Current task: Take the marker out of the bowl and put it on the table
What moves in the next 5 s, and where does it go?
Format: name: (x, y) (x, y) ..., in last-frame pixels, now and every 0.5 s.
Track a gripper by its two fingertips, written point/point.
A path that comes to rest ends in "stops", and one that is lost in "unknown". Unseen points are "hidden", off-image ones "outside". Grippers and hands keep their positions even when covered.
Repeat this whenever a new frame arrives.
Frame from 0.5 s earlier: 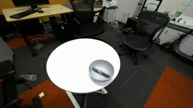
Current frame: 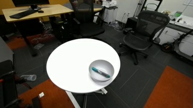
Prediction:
gripper: outside outside (23, 34)/(25, 28) (48, 38)/(51, 30) (68, 43)/(73, 34) (82, 52)/(88, 42) (89, 60)/(96, 51) (92, 66)/(99, 57) (94, 70)/(101, 61) (96, 73)/(103, 64) (97, 76)/(103, 68)

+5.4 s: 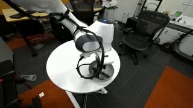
teal marker: (101, 73) (101, 73) (102, 70) (103, 62) (99, 53) (84, 47) (69, 48) (63, 55) (63, 62) (64, 66) (65, 67)
gripper: (98, 78)/(104, 69) (100, 76)/(103, 73) (102, 75)/(103, 73) (105, 68)/(107, 66) (101, 55)/(102, 53) (85, 49)/(86, 47) (70, 49)/(72, 47) (64, 58)/(66, 56) (64, 64)/(66, 62) (66, 68)/(67, 66) (66, 69)/(69, 65)

